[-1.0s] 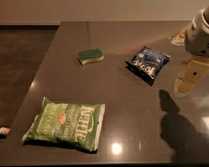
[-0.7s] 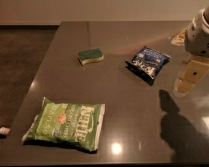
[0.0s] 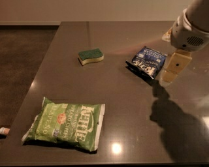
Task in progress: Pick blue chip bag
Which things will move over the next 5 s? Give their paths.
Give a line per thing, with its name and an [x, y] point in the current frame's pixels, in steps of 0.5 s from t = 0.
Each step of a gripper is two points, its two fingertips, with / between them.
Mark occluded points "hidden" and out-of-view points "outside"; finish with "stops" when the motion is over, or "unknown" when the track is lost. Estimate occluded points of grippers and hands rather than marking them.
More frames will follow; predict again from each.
blue chip bag: [149, 62] [149, 62] [149, 62] [149, 62] [149, 62] [148, 61] [147, 59] [146, 57] [147, 57] [142, 52] [133, 44]
robot gripper: [164, 84]/[163, 39] [154, 78]/[157, 37] [150, 74]/[153, 38] [148, 77]/[153, 45] [148, 81]/[153, 50] [147, 80]/[152, 51] [150, 73]/[153, 57] [153, 65]/[154, 61] [156, 63]/[157, 59] [153, 52]/[153, 50] [147, 38]/[145, 35]

